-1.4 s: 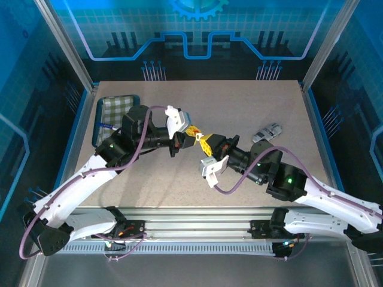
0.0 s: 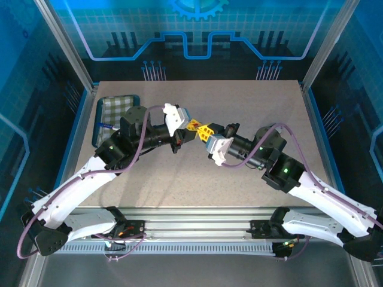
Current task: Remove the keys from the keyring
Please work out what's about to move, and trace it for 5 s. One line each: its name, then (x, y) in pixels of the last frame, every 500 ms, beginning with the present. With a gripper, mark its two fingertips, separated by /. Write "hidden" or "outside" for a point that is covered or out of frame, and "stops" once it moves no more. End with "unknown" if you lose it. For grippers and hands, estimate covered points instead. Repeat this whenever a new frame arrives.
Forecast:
keyring with red tag: (197, 127) (200, 128) (204, 129) (211, 127) (217, 126) (214, 132) stops
small metal key: hidden hidden hidden (217, 125) (220, 126) (217, 128) (217, 127) (217, 127) (217, 127) (216, 128) (212, 133)
robot's left gripper: (202, 127)/(202, 128) (205, 128)/(208, 136) (205, 130)/(209, 147) (200, 124)/(207, 143) (194, 113)/(200, 129) (204, 118)/(207, 136) (211, 121)/(212, 137) (215, 128)/(215, 136) (215, 134)/(215, 136) stops
robot's right gripper: (199, 128)/(199, 128) (205, 127)/(205, 127) (213, 125)/(213, 125) (219, 126)/(219, 126) (221, 128)/(221, 128) (218, 128)/(218, 128) (218, 129)/(218, 129) (218, 129)/(218, 129) (219, 128)/(219, 128) (219, 131)/(219, 131) (212, 134)/(212, 134)

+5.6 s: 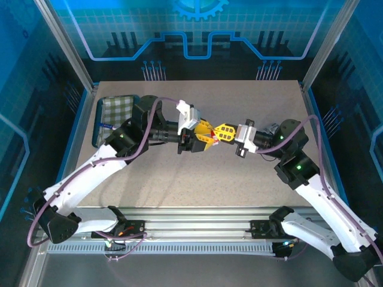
keyring with red tag: (214, 136) (213, 135) (212, 134) (211, 134) (211, 132) (213, 131) (213, 132) (211, 132) (209, 129) (208, 124) (207, 126)
small metal key: (214, 129) (214, 128) (215, 127) (216, 126) (217, 124) (218, 126) (218, 128) (218, 129) (216, 124) (214, 118) (214, 119)
robot's left gripper: (214, 131)/(214, 141) (204, 123)/(208, 140) (202, 118)/(206, 131) (208, 120)/(209, 128) (210, 125)/(210, 127) (211, 125)/(211, 125) (210, 124)/(210, 124) (205, 116)/(207, 124) (199, 109)/(204, 121) (201, 111)/(206, 122) (204, 111)/(208, 121)
robot's right gripper: (215, 130)/(215, 130) (218, 127)/(218, 127) (218, 126)/(218, 126) (218, 126)/(218, 126) (218, 125)/(218, 125) (220, 126)/(220, 126) (220, 131)/(220, 131) (220, 131)/(220, 131) (218, 125)/(218, 125) (216, 119)/(216, 119) (216, 121)/(216, 121)

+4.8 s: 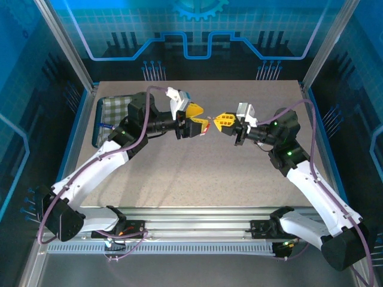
keyring with red tag: (206, 126) (208, 126) (207, 124) (208, 122) (206, 121) (202, 117) (185, 130) (173, 148) (172, 153) stops
small metal key: (214, 118) (214, 120) (215, 120) (214, 122) (209, 126) (205, 130) (225, 130) (230, 142) (227, 149) (227, 150) hidden
robot's left gripper: (203, 111)/(207, 121) (206, 116)/(208, 121) (208, 117)/(208, 117) (207, 117)/(207, 117) (206, 114)/(206, 114) (202, 109)/(202, 109) (183, 126)/(183, 126) (169, 144)/(169, 144) (162, 152)/(172, 148) (157, 140)/(170, 137) (158, 142)/(171, 139)
robot's right gripper: (216, 120)/(216, 120) (216, 121)/(216, 121) (217, 120)/(217, 120) (216, 125)/(216, 125) (211, 126)/(211, 126) (208, 130)/(208, 130) (227, 131)/(227, 131) (232, 142)/(232, 142) (228, 149)/(228, 149) (227, 149)/(227, 149) (231, 149)/(234, 150)

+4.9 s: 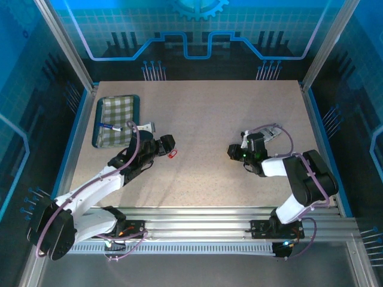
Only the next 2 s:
robot's left gripper: (158, 142)/(171, 138) (156, 142)/(175, 137) (127, 124)/(149, 122) (119, 138)/(140, 136) (121, 134)/(142, 132)
robot's right gripper: (229, 149)/(231, 149) (237, 142)/(254, 146) (249, 125)/(272, 126) (252, 134)/(272, 132) (248, 135)/(269, 133)

